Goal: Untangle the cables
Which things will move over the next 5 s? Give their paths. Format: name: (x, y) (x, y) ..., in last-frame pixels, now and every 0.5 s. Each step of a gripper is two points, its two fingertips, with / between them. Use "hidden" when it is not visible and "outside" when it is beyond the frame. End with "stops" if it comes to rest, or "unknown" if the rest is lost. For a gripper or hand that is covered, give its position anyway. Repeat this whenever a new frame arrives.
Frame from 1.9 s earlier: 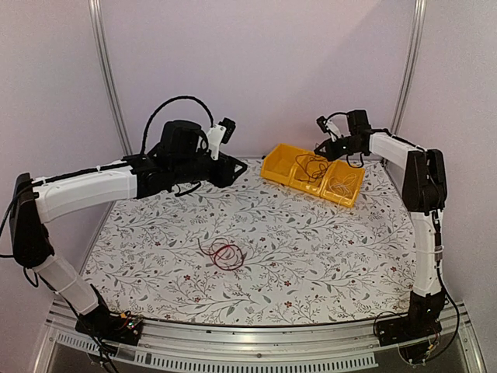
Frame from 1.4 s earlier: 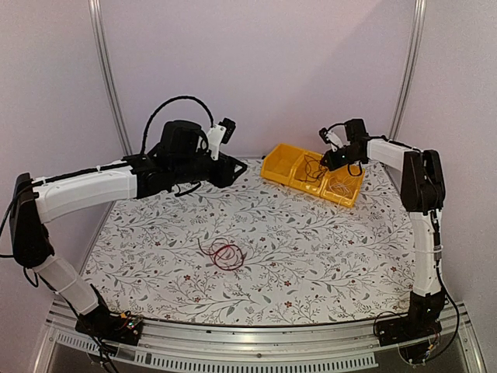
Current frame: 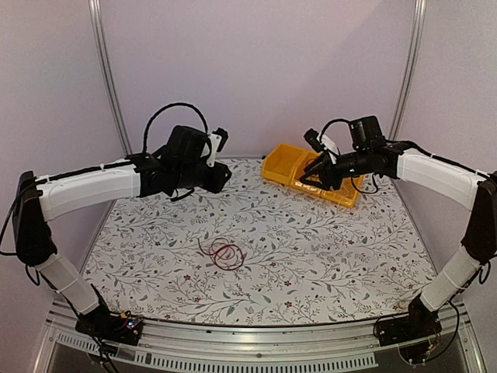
thick red cable: (224, 256) (224, 256) (224, 250) (226, 231) (235, 183) (239, 199) (244, 199) (244, 196) (243, 181) (245, 171) (247, 166)
thin red cable: (224, 251) (224, 251) (223, 252) (227, 243) (248, 205) (233, 232) (249, 246) (261, 248) (265, 245) stops
robot's left gripper: (218, 172)/(229, 176) (192, 237)/(200, 237) (200, 239)/(202, 238) (203, 186)/(203, 186) (208, 137)/(209, 137) (228, 151)/(228, 151) (231, 152)/(232, 153) (230, 152)/(232, 153) (223, 204)/(241, 219) (221, 185)/(239, 201) (248, 189)/(262, 201)
robot's right gripper: (302, 179)/(307, 170) (303, 201)/(305, 189) (302, 204)/(303, 191) (301, 205)/(303, 193) (290, 159)/(290, 142) (257, 193)/(255, 180) (248, 188)/(248, 183) (248, 193)/(248, 192) (247, 176)/(247, 176) (249, 170)/(249, 170) (252, 169)/(252, 168)

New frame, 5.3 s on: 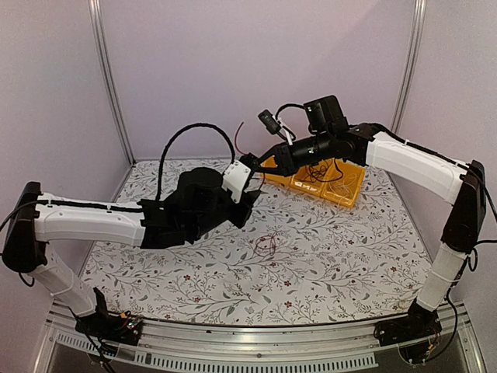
thick red cable: (248, 167) (244, 168) (252, 145) (266, 138) (275, 148) (278, 163) (279, 167) stops
robot's left gripper: (248, 184)/(258, 192) (257, 186)/(258, 187) (255, 151)/(256, 151) (278, 152)/(278, 152) (284, 156)/(284, 156) (278, 158)/(286, 159) (267, 153)/(275, 154) (261, 210)/(269, 213) (250, 246)/(258, 249) (258, 243)/(262, 244) (267, 238)/(268, 238)
robot's right gripper: (253, 169)/(253, 169) (254, 166)/(256, 165) (328, 159)/(336, 153) (339, 184)/(348, 173) (335, 192)/(343, 181) (334, 195)/(342, 184) (334, 196)/(342, 184) (333, 202)/(338, 190) (319, 222)/(321, 209) (310, 232)/(312, 219) (308, 233)/(310, 220)

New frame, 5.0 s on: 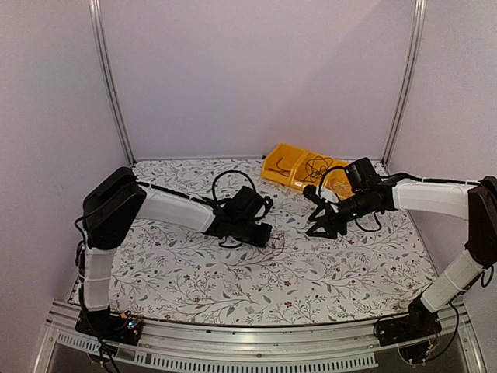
thin red cable: (273, 244) (271, 245) (268, 242) (267, 229) (265, 207) (261, 209) (279, 197) (278, 180) (278, 168) stops
robot's left gripper: (267, 238)/(267, 238) (271, 231)/(271, 231) (251, 230)/(257, 231) (249, 230)/(261, 236) (248, 221)/(265, 228) (245, 206)/(260, 208) (212, 220)/(225, 220) (201, 223)/(215, 223) (202, 225)/(215, 226) (208, 233)/(221, 236) (202, 203)/(230, 213)
robot's right gripper: (307, 234)/(309, 221) (290, 242)/(291, 225) (280, 234)/(280, 225) (278, 217)/(278, 217) (278, 203)/(279, 202) (276, 212)/(276, 212) (292, 178)/(292, 177) (290, 167)/(290, 167) (292, 156)/(292, 156) (287, 161)/(295, 153) (315, 147)/(333, 128)

